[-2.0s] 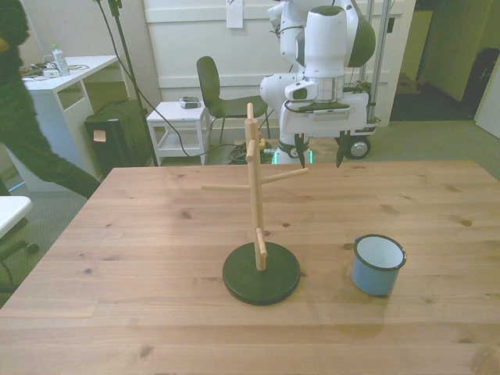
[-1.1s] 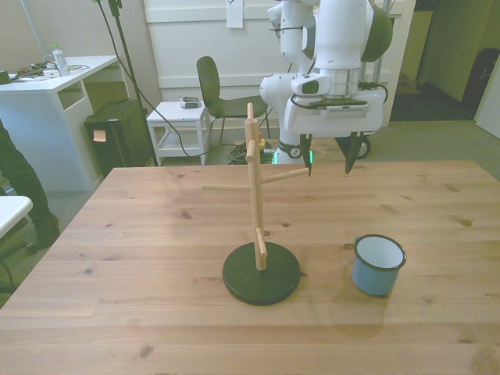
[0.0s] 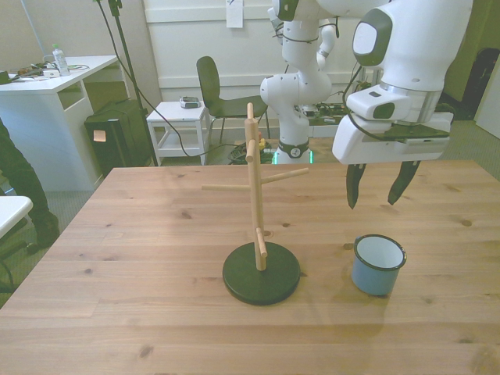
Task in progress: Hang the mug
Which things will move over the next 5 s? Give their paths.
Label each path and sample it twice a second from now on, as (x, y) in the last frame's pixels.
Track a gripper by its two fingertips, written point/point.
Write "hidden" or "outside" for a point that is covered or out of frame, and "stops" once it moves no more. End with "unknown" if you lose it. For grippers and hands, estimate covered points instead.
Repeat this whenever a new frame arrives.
blue enamel mug: (377, 265) (377, 265) (377, 265) (377, 265) (376, 265) (370, 263) (363, 262) (358, 260) (358, 253) (372, 229) (379, 200)
gripper: (352, 202)/(388, 199) (368, 224)/(404, 219) (368, 237)/(403, 232) (376, 245)/(410, 240) (377, 248)/(410, 243) (378, 249)/(398, 246) (379, 246)/(388, 245) (370, 246)/(379, 245) (371, 240)/(372, 240) (389, 212)/(390, 212) (398, 177)/(398, 177)

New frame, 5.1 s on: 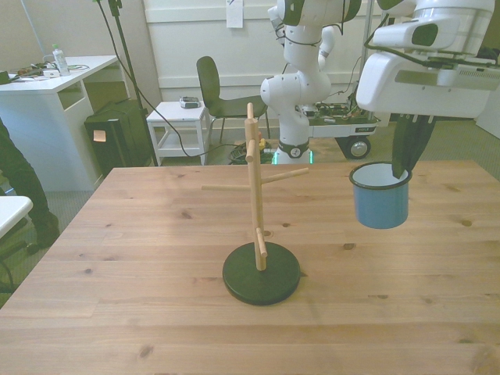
blue enamel mug: (380, 195) (363, 187) (346, 180) (337, 178) (317, 179) (297, 182) (287, 189) (276, 197) stops
wooden mug tree: (258, 213) (258, 213) (258, 213) (258, 213) (258, 213) (256, 211) (252, 207) (248, 203) stops
gripper: (400, 173)/(400, 173) (362, 161)/(362, 161) (359, 158)/(359, 158) (357, 153)/(357, 153) (345, 155)/(345, 155) (314, 154)/(315, 154) (299, 151)/(300, 151) (283, 150)/(283, 150) (251, 144)/(272, 143) (259, 139)/(297, 138) (311, 141)/(353, 138)

